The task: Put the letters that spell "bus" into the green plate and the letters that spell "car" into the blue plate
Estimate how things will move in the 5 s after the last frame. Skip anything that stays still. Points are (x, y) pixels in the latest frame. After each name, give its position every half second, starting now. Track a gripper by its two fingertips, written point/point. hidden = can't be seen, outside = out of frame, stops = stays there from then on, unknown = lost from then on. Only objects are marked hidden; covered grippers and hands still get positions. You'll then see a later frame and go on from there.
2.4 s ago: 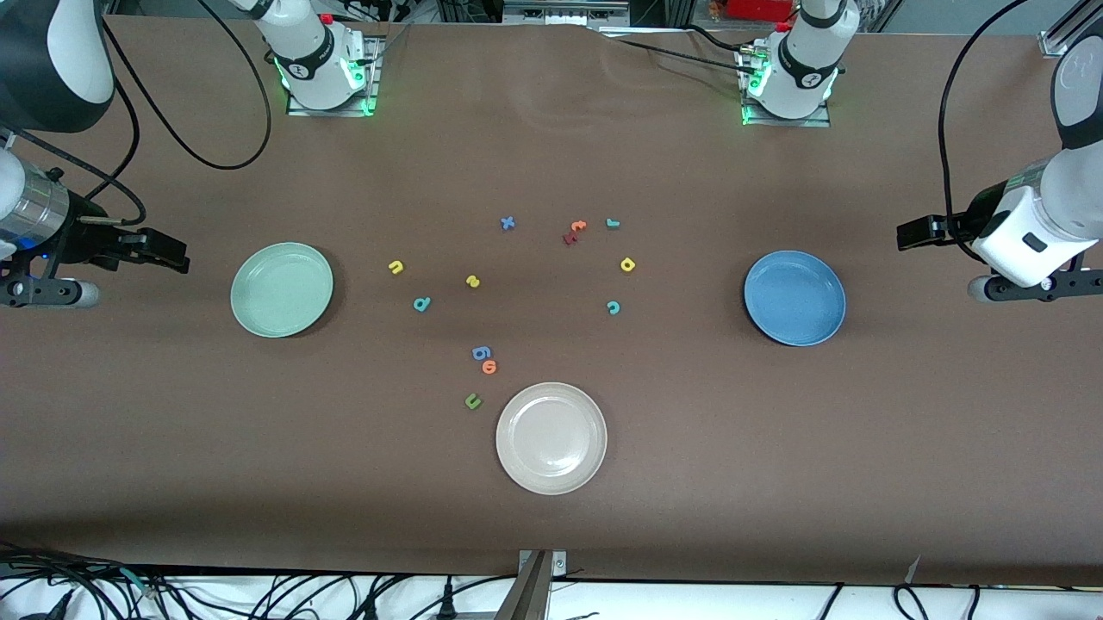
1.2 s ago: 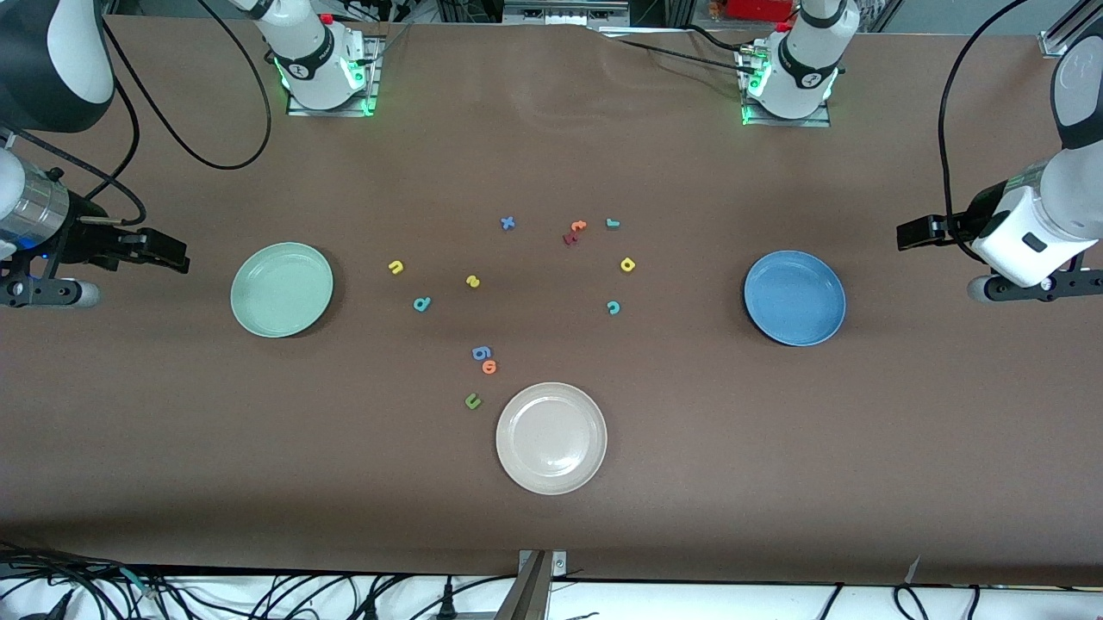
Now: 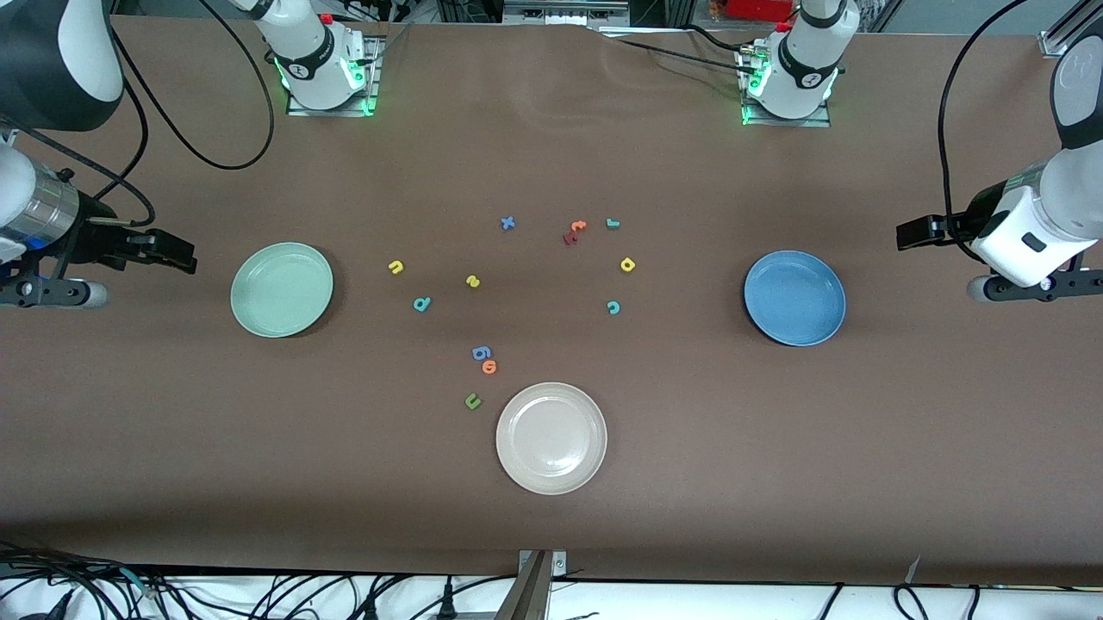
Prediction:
robot's left gripper: (901, 242)/(967, 238) (900, 242)/(966, 238) (875, 241)/(937, 241) (817, 244)/(877, 250) (729, 255)/(785, 268) (661, 263)/(713, 275) (622, 252)/(669, 263) (600, 232)/(645, 240) (601, 245)/(644, 252) stops
robot's right gripper: (129, 265)/(193, 268) (163, 261)/(225, 269) (252, 258)/(304, 282) (326, 260)/(363, 291) (367, 252)/(395, 284) (388, 256)/(410, 286) (389, 254)/(408, 280) (390, 254)/(408, 277) (397, 263)/(403, 271) (360, 255)/(368, 263) (274, 265)/(286, 271)

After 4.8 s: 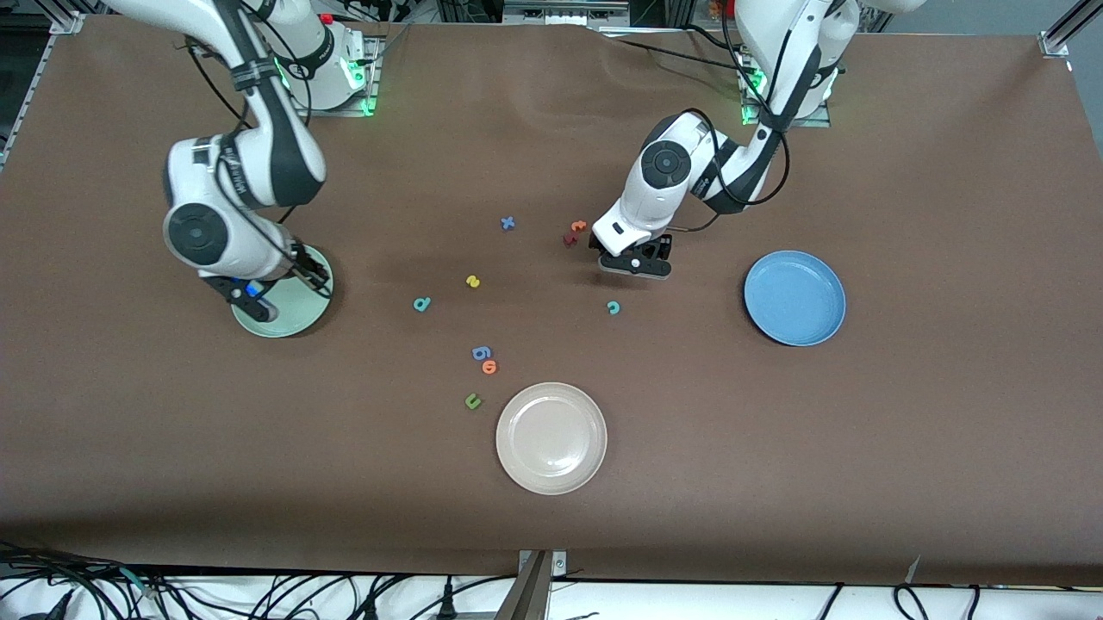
robot's left gripper: (602, 252)/(644, 259) (606, 254)/(645, 260) (610, 258)/(640, 262) (615, 260)/(635, 263) (618, 261)/(632, 263) (656, 292)/(671, 295) (727, 306)/(742, 311) (789, 313)/(811, 323) (739, 293)/(782, 312) (667, 288)/(711, 304) (608, 285)/(651, 297)
robot's right gripper: (308, 260)/(318, 268) (253, 278)/(265, 283) (254, 287)/(267, 292) (239, 279)/(282, 294) (308, 272)/(346, 296) (386, 284)/(418, 312) (408, 288)/(436, 315) (417, 296)/(433, 311) (418, 299)/(427, 308) (330, 286)/(342, 294) (263, 274)/(276, 280)

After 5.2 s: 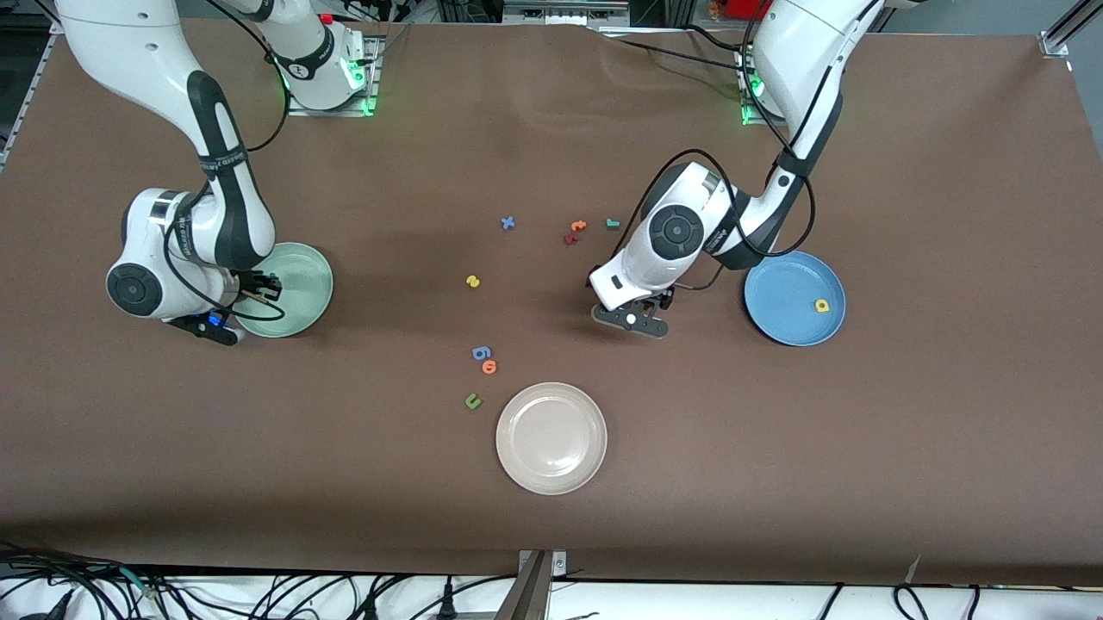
robot's left gripper: (599, 290)/(642, 303) (589, 293)/(631, 307) (591, 298)/(634, 310) (589, 299)/(630, 310) (590, 300)/(629, 309) (596, 303)/(622, 309) (602, 305)/(615, 308) (604, 305)/(617, 308) (676, 310)/(689, 315) (756, 301)/(769, 308) (766, 290)/(778, 297)
robot's right gripper: (264, 276)/(276, 281) (269, 275)/(285, 281) (265, 271)/(303, 287) (361, 259)/(395, 283) (439, 254)/(468, 282) (458, 253)/(486, 280) (462, 260)/(488, 285) (465, 264)/(484, 283) (471, 270)/(480, 280) stops

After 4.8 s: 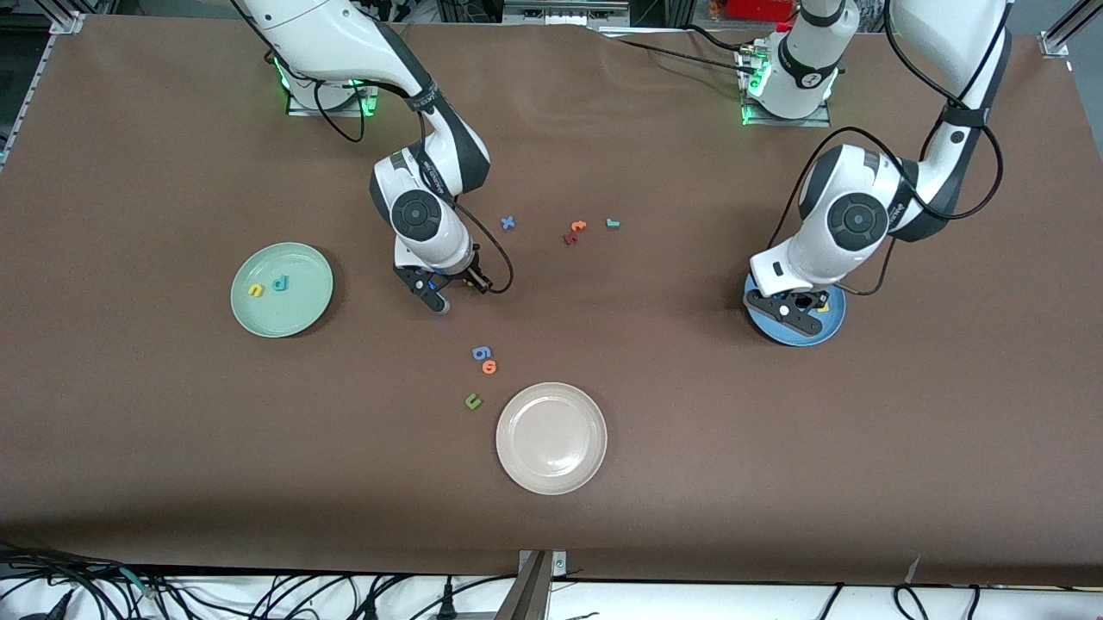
robot's left gripper: (767, 294)/(779, 300) (771, 289)/(785, 296) (740, 272)/(778, 290) (655, 233)/(698, 244) (611, 212)/(653, 216) (594, 206)/(635, 208) (600, 215)/(640, 214) (601, 215)/(637, 214) (604, 218)/(628, 217) (604, 218)/(624, 217) (606, 217)/(619, 217)
robot's right gripper: (472, 271)/(480, 279) (469, 272)/(479, 281) (467, 271)/(479, 281) (464, 271)/(478, 282) (462, 272)/(477, 282) (464, 275)/(474, 282) (421, 279)/(432, 287) (317, 273)/(330, 279) (295, 265)/(307, 268) (284, 265)/(316, 274) (227, 264)/(277, 278)

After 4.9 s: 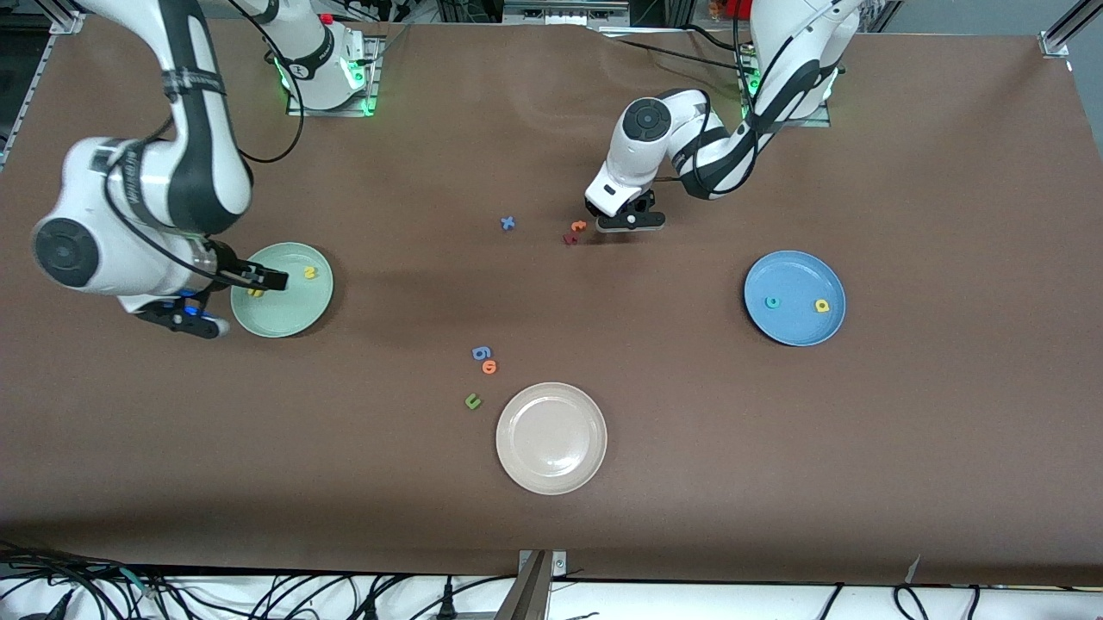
robot's left gripper: (605, 217)/(621, 217) (608, 217)/(617, 217) (608, 217)/(617, 217) (605, 221)/(617, 220) (604, 227)/(619, 226) (611, 232)/(622, 232) (614, 232)/(619, 232) (615, 232)/(619, 232) (622, 237)/(626, 237) (665, 259)/(669, 260) (735, 294)/(739, 295)
robot's right gripper: (236, 263)/(284, 277) (169, 268)/(226, 277) (134, 272)/(194, 278) (152, 278)/(214, 281) (151, 278)/(212, 281) (149, 282)/(210, 282) (124, 275)/(187, 275) (133, 271)/(196, 271) (128, 263)/(190, 266) (121, 259)/(183, 264) (122, 249)/(184, 256)

